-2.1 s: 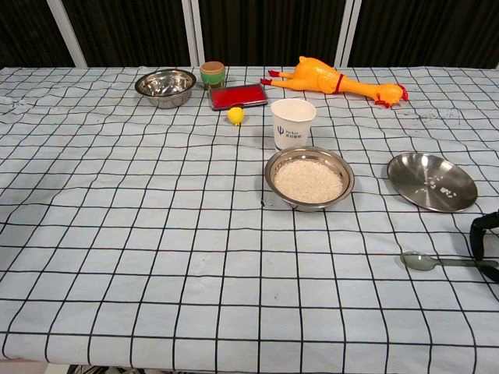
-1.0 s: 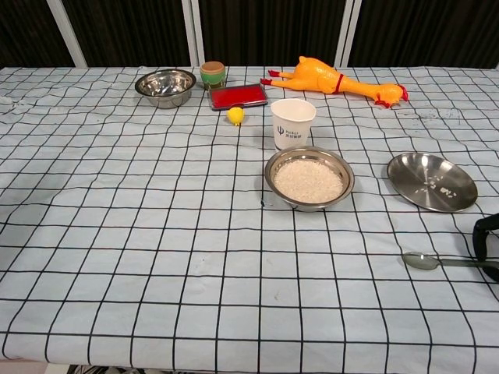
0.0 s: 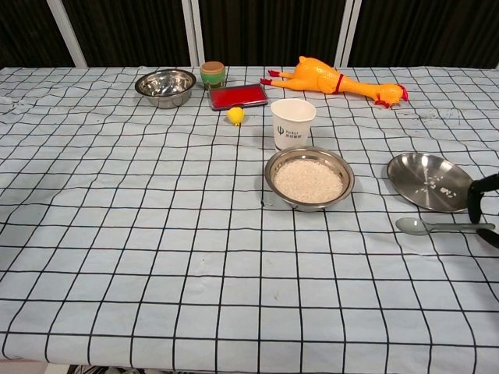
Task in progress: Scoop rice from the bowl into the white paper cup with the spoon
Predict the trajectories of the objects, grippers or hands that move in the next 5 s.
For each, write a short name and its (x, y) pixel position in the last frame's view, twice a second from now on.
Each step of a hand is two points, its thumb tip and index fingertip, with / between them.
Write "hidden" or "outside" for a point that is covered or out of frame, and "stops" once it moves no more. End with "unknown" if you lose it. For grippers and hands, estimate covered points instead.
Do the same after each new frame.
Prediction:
translucent gray plastic spoon: (443, 227) (423, 164) (385, 148) (361, 142) (356, 144) (356, 140) (354, 150) (359, 165) (365, 170) (367, 167) (363, 171)
right robot hand: (479, 231)/(475, 221) (460, 163)/(456, 153) (420, 141)/(417, 132) (391, 131)/(388, 123) (382, 130)/(378, 122) (380, 126)/(376, 118) (379, 137)/(375, 129) (387, 157)/(383, 149) (392, 165)/(389, 156) (394, 161)/(390, 153) (392, 168)/(389, 160)

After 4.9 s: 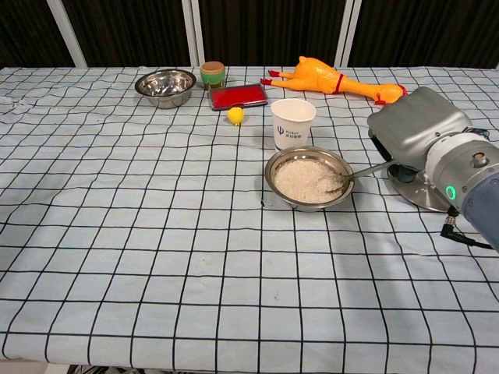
translucent gray plastic spoon: (365, 171) (357, 169) (356, 164) (356, 164) (353, 157) (344, 137) (335, 110) (336, 86) (342, 90) (345, 96) (342, 95)
right robot hand: (393, 168)/(390, 161) (388, 164)/(385, 156) (390, 160)/(387, 152) (391, 161)/(388, 152) (388, 154)/(385, 145) (380, 133)/(378, 125) (372, 107)/(370, 98) (372, 83)/(371, 75) (376, 86)/(374, 78) (379, 91)/(376, 83) (375, 89)/(371, 81)

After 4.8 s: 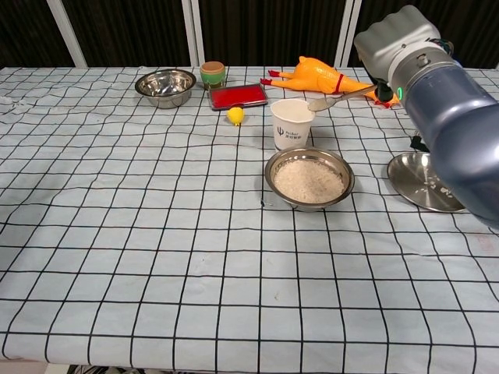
translucent gray plastic spoon: (345, 96) (338, 94) (329, 94) (319, 92) (314, 93) (317, 73) (360, 77) (426, 126) (461, 156) (463, 168) (456, 175)
right robot hand: (378, 92)/(375, 83) (369, 85)/(365, 77) (355, 81)/(351, 73) (340, 78)/(336, 71) (332, 79)/(328, 72) (339, 59)/(335, 52) (396, 63)/(392, 55) (463, 119)/(459, 110) (495, 153)/(494, 144) (497, 166)/(496, 157) (496, 172)/(490, 157)

